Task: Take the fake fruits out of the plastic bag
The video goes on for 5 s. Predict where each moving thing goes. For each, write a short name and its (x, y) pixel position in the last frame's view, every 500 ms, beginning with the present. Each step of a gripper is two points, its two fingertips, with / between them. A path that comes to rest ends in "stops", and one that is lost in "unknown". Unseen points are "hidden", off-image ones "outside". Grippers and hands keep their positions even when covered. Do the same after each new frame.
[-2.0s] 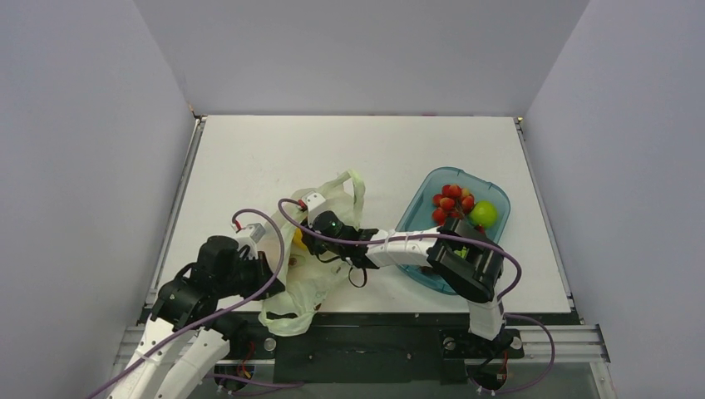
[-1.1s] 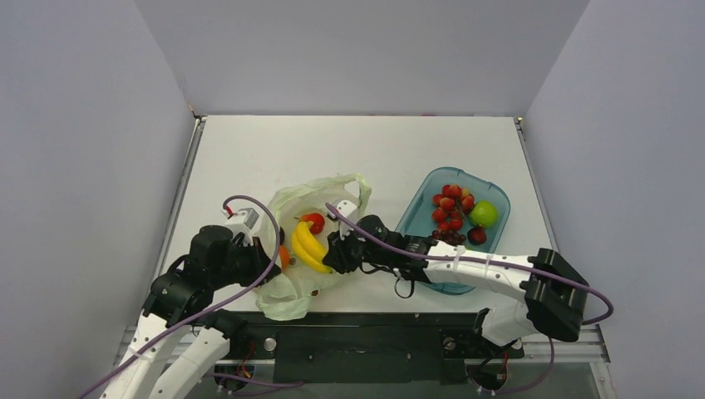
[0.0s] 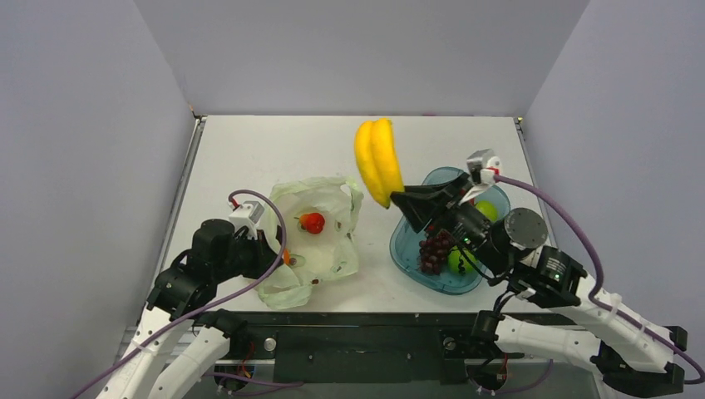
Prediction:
yellow banana bunch: (378, 162) (475, 163) hidden (433, 209) (427, 212) stops
robot's left gripper: (283, 261)/(283, 261) (282, 259)/(282, 259) (284, 259)/(284, 259) (284, 260)/(284, 260) (289, 262)/(289, 262) (293, 271)/(293, 271) (290, 280)/(290, 280) (289, 283)/(289, 283) stops
robot's right gripper: (391, 192)/(395, 189) (464, 186)/(470, 187) (431, 214)/(436, 215) (425, 216)/(430, 216) (415, 209)/(442, 211) (380, 208)/(403, 201) (318, 246)/(336, 231) (305, 242)/(324, 231) (305, 237)/(325, 228) (299, 231)/(320, 223) (304, 223)/(313, 219)

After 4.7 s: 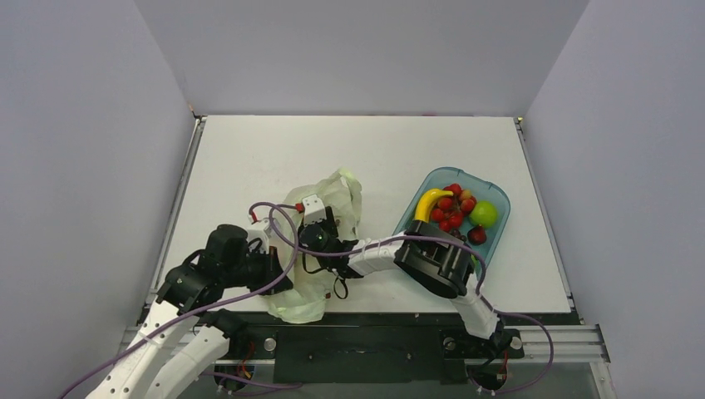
pale green plastic bag: (311, 247) (311, 246) (312, 246) (315, 236) stops
red-orange pear: hidden hidden (315, 221) (331, 213) (385, 184) (447, 184) (439, 218) (408, 243) (405, 250) (405, 252) hidden
robot's left gripper: (293, 286)/(293, 286) (293, 286)/(293, 286) (292, 284)/(292, 284) (290, 265)/(290, 265) stops
robot's right gripper: (300, 227)/(318, 221) (305, 224)/(315, 220) (315, 230)/(324, 226) (329, 230)/(338, 225) (372, 197)/(384, 192) (451, 193)/(463, 196) (433, 225)/(442, 228) (403, 252)/(412, 255) (405, 248)/(424, 253) (377, 230)/(395, 226) (305, 243)/(314, 236)

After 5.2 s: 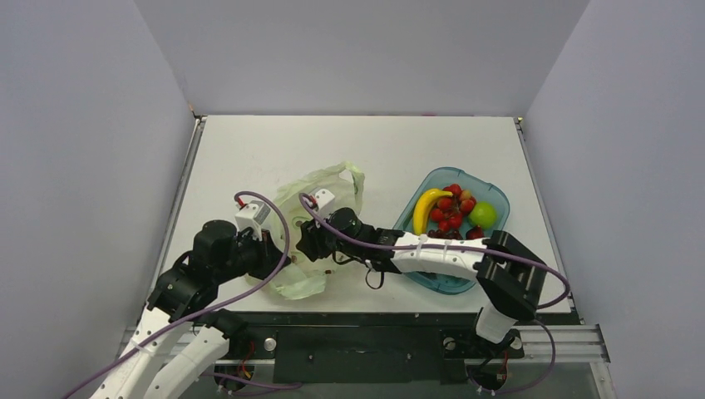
pale green plastic bag: (314, 231) (315, 235) (315, 238) (310, 247) (308, 255) (305, 260) (303, 261) (300, 260) (298, 259) (298, 259) (317, 224)
round orange fruit: hidden hidden (300, 250) (297, 251) (294, 254) (287, 256) hidden hidden (272, 234) (275, 242) hidden
robot's left gripper: (291, 260)/(291, 260) (302, 235)/(302, 235) (292, 264)/(292, 264) (286, 281)/(286, 281) (281, 293)/(281, 293) (279, 301)/(279, 301) (280, 303)/(280, 303) (280, 303)/(280, 303) (281, 303)/(281, 303) (282, 299)/(282, 299) (321, 227)/(321, 227)
robot's right gripper: (298, 244)/(307, 238) (295, 233)/(309, 225) (293, 249)/(312, 237) (298, 244)/(308, 238) (305, 237)/(305, 237) (298, 234)/(307, 228) (281, 268)/(296, 254) (266, 269)/(284, 253) (281, 250)/(283, 249) (296, 238)/(301, 235) (305, 242)/(317, 236)

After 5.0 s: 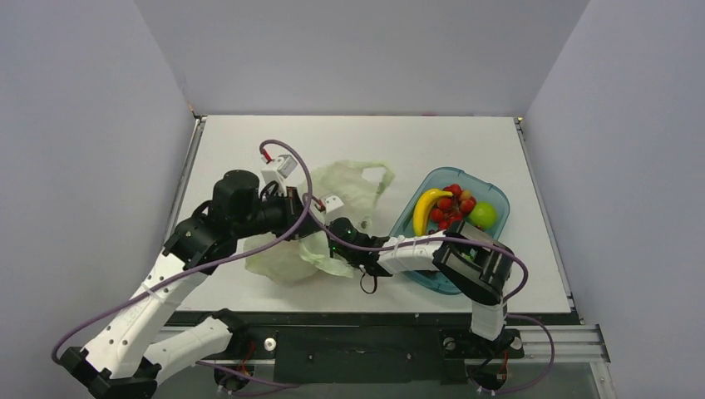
pale green plastic bag: (317, 224) (313, 251) (305, 259) (299, 262) (297, 260) (295, 260) (293, 257) (297, 251) (301, 246) (304, 240) (308, 237)
round orange fruit: hidden (291, 246) (290, 253) (291, 252) (288, 238) (283, 232) (281, 229) (301, 226) (333, 220) (405, 211) (464, 226)
robot's left gripper: (322, 227)/(322, 227) (285, 288)/(285, 288) (281, 298)/(281, 298) (282, 302)/(282, 302) (282, 302)/(282, 302) (286, 299)/(286, 299) (286, 300)/(286, 300) (281, 283)/(281, 283) (280, 281)/(280, 281) (283, 267)/(283, 267) (286, 266)/(286, 266)
robot's right gripper: (306, 242)/(318, 236) (307, 238)/(327, 229) (289, 247)/(314, 231) (273, 255)/(296, 236) (278, 254)/(302, 234) (260, 257)/(282, 237) (269, 249)/(286, 236) (298, 240)/(317, 227) (320, 239)/(339, 224) (399, 210)/(423, 208) (460, 221)/(481, 233)

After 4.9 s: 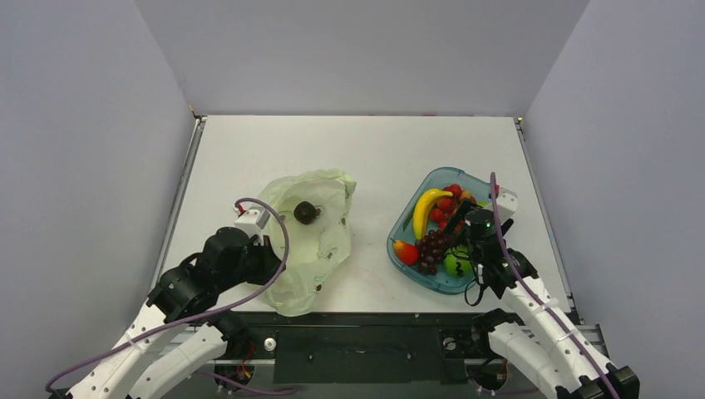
pale green plastic bag: (307, 237) (309, 236) (311, 239) (310, 244) (310, 244) (310, 244) (304, 242) (299, 241) (303, 240) (297, 226) (288, 198)
dark purple round fruit: (305, 213) (305, 213) (306, 214) (306, 216) (306, 216) (306, 216) hidden hidden (302, 216) (314, 221) (379, 209)
robot's left gripper: (285, 266)/(285, 266) (288, 268)/(288, 268) (292, 280)/(292, 280) (292, 286)/(292, 286) (292, 286)/(292, 286) (293, 286)/(293, 286) (294, 286)/(294, 286) (298, 285)/(298, 285) (293, 280)/(293, 280) (284, 264)/(284, 264) (265, 213)/(265, 213)
robot's right gripper: (454, 218)/(476, 229) (458, 226)/(480, 240) (453, 222)/(480, 236) (390, 222)/(416, 219) (311, 235)/(326, 226) (299, 235)/(311, 227) (292, 227)/(315, 213) (290, 221)/(305, 212) (298, 222)/(313, 214) (305, 233)/(320, 224) (370, 210)/(386, 204)

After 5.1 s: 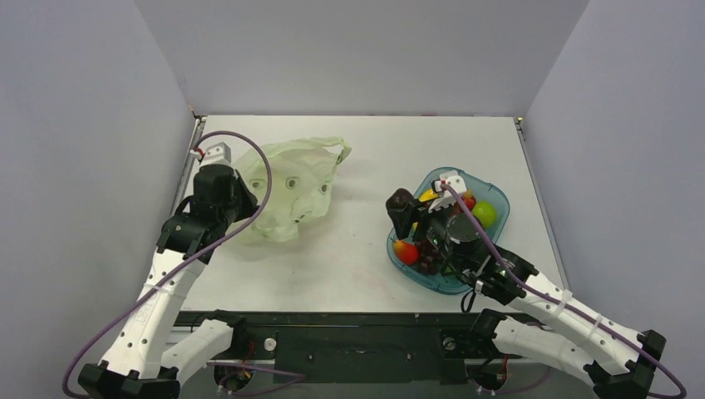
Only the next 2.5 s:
pale green plastic bag: (285, 188) (268, 188) stops
dark purple round fruit: (401, 204) (432, 238) (442, 258) (444, 271) stops
robot's left gripper: (256, 199)/(256, 199) (247, 202)/(258, 199) (225, 186)/(242, 182) (219, 184)/(236, 181) (207, 190)/(232, 186) (173, 183)/(204, 190)
robot's right gripper: (391, 210)/(408, 206) (427, 236)/(445, 237) (437, 263)/(455, 267) (433, 268)/(462, 276) (463, 221)/(497, 231) (535, 201)/(573, 215)

